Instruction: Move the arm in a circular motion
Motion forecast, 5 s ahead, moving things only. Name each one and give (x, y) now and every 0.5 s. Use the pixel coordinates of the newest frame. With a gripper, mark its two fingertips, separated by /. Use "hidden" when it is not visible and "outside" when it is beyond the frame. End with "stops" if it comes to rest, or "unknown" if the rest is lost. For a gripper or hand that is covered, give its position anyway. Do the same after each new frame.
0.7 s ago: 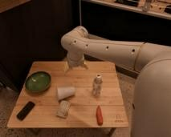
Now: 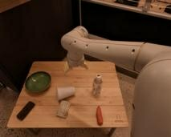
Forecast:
robot's right gripper: (66, 73)/(84, 68) (66, 73)/(84, 68) (66, 73)/(84, 68) (72, 71)/(90, 66) (78, 71)/(96, 67) (82, 74)/(100, 69) (83, 75)/(101, 71) (82, 76)/(100, 71) (81, 78)/(99, 73) (81, 82)/(99, 76) (83, 81)/(102, 77)

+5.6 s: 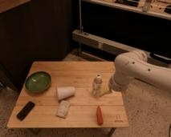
robot's right gripper: (102, 95)/(123, 94) (103, 117)/(125, 116) (82, 127)/(105, 122) (70, 124)/(92, 115) (57, 122)/(78, 111) (49, 111)/(69, 101) (45, 103)/(65, 93) (46, 100)/(65, 90) (46, 97)/(65, 87) (46, 95)/(65, 86) (47, 84)/(65, 76)

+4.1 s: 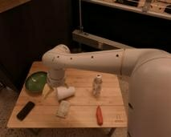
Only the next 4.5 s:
robot's right gripper: (46, 97)/(65, 87) (45, 95)/(64, 85) (49, 80)/(66, 72) (57, 66)/(73, 60) (67, 66)/(82, 60) (75, 70)/(90, 64) (79, 76)/(95, 70) (75, 79)/(91, 72) (78, 78)/(94, 71) (75, 76)/(90, 69)

